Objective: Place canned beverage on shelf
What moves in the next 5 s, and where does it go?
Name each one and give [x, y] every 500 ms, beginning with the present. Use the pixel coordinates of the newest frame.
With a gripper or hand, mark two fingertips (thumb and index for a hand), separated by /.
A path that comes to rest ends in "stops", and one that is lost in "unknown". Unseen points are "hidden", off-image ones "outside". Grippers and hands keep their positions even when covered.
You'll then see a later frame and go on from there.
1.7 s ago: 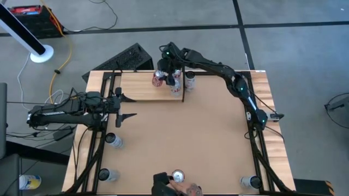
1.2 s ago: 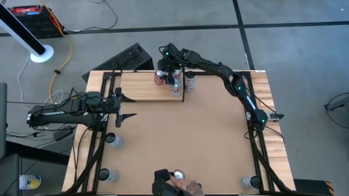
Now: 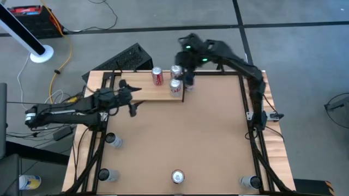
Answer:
robot's left gripper: [143, 88]/[146, 98] [146, 76]/[149, 82] [151, 80]/[151, 80] [156, 81]/[156, 81] [157, 80]/[157, 80] [158, 79]/[158, 79] [159, 78]/[159, 78] [159, 79]/[159, 79] [147, 90]/[147, 90] [134, 100]/[134, 100] [131, 102]/[131, 104]
robot's right gripper: [175, 79]/[176, 66] [198, 94]/[199, 80] [201, 102]/[203, 89] [200, 105]/[202, 92] [199, 104]/[201, 91] [199, 104]/[201, 91] [199, 104]/[201, 91] [198, 104]/[201, 91] [196, 113]/[195, 100] [190, 157]/[185, 140] [184, 179]/[176, 164]

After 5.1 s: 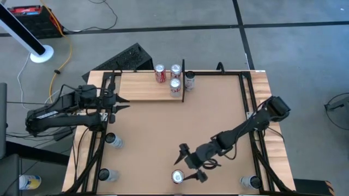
red soda can: [178, 176] [178, 176] [178, 176] [178, 176] [178, 176] [175, 168] [165, 127] [156, 107] [148, 121] [138, 133] [132, 139]
human hand: outside outside outside outside [344, 66]/[342, 62] [285, 24]/[280, 24] outside outside outside outside outside
robot's left gripper: [130, 102]/[130, 105] [124, 100]/[124, 107] [124, 100]/[124, 107] [124, 100]/[124, 107] [124, 100]/[124, 107] [124, 100]/[124, 107] [124, 101]/[124, 108] [124, 101]/[124, 108] [126, 105]/[126, 112] [140, 120]/[138, 126] [139, 139]/[135, 145]
robot's right gripper: [183, 180]/[175, 165] [183, 182]/[174, 167] [182, 182]/[173, 168] [181, 184]/[172, 170] [180, 182]/[174, 172] [177, 172]/[171, 162] [165, 121]/[163, 111] [153, 92]/[152, 83] [168, 109]/[165, 102] [189, 124]/[187, 118] [192, 138]/[191, 134]

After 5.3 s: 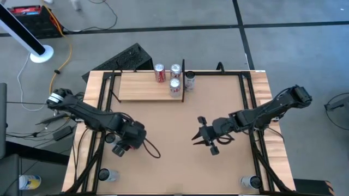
red soda can: [129, 142] hidden hidden [152, 117] [159, 113] [158, 116] [155, 120] [153, 122] [150, 122] [145, 120] [144, 123]
robot's left gripper: [136, 143]/[132, 148] [139, 134]/[137, 137] [148, 122]/[145, 128] [154, 113]/[150, 122] [161, 110]/[156, 117] [159, 114]/[155, 122] [155, 119]/[152, 128] [158, 119]/[155, 128] [155, 119]/[154, 129] [154, 118]/[152, 130] [149, 121]/[147, 131]

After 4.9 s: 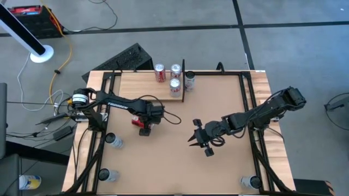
red soda can: [142, 122] [149, 125] [153, 128] [157, 125] [164, 126] [173, 128] [176, 124] [178, 119] [181, 115] [181, 116] [174, 121]
human hand: outside outside outside outside outside [193, 3]/[189, 6] [262, 5]/[258, 8] [331, 8]/[327, 10] outside outside outside
robot's left gripper: [149, 120]/[147, 132] [158, 124]/[155, 133] [164, 124]/[160, 135] [164, 117]/[162, 129] [166, 120]/[165, 133] [166, 120]/[165, 133] [169, 117]/[168, 129] [177, 110]/[174, 121] [185, 110]/[182, 120] [181, 112]/[178, 122] [178, 112]/[175, 121]
robot's right gripper: [189, 145]/[188, 141] [188, 144]/[187, 139] [186, 143]/[185, 139] [182, 144]/[180, 139] [177, 143]/[176, 139] [176, 142]/[176, 138] [176, 137]/[175, 133] [189, 137]/[188, 132] [197, 138]/[196, 133] stops

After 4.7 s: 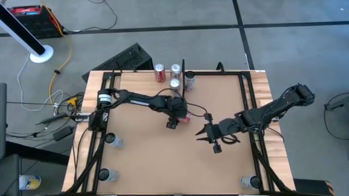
red soda can: [181, 116] [170, 125] [155, 119] [158, 114] [158, 114] [158, 115] [157, 112] [156, 105] [156, 100] [155, 97] [155, 95]
robot's left gripper: [180, 114]/[177, 123] [176, 117]/[171, 127] [161, 114]/[160, 125] [162, 109]/[163, 120] [162, 110]/[163, 120] [162, 110]/[163, 121] [161, 106]/[163, 117] [155, 98]/[160, 106] [152, 91]/[157, 98] [149, 87]/[155, 93] [151, 88]/[156, 94]
robot's right gripper: [196, 140]/[195, 135] [196, 140]/[195, 136] [188, 146]/[187, 141] [170, 123]/[171, 117] [165, 121]/[167, 105] [162, 120]/[162, 105] [161, 118]/[162, 104] [154, 107]/[161, 97] [152, 103]/[161, 94] [152, 101]/[161, 92] [151, 98]/[160, 90]

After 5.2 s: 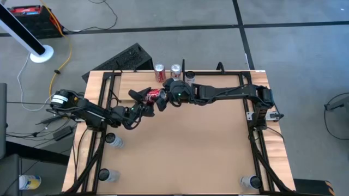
red soda can: [156, 95] [155, 94] [155, 92] [155, 89] [156, 87] [160, 84] [160, 84] [157, 87] [158, 88] stops
robot's left gripper: [151, 87]/[156, 93] [150, 86]/[155, 91] [149, 85]/[155, 91] [150, 86]/[155, 91] [145, 87]/[154, 95] [125, 76]/[138, 85] [114, 81]/[121, 96] [101, 82]/[105, 99] [102, 82]/[107, 98] stops
robot's right gripper: [152, 99]/[159, 91] [153, 101]/[161, 92] [152, 99]/[160, 91] [152, 98]/[159, 91] [157, 95]/[163, 86] [163, 88]/[168, 77] [163, 85]/[167, 75] [161, 90]/[163, 80] [160, 89]/[161, 79] [162, 90]/[162, 80] [164, 91]/[163, 80]

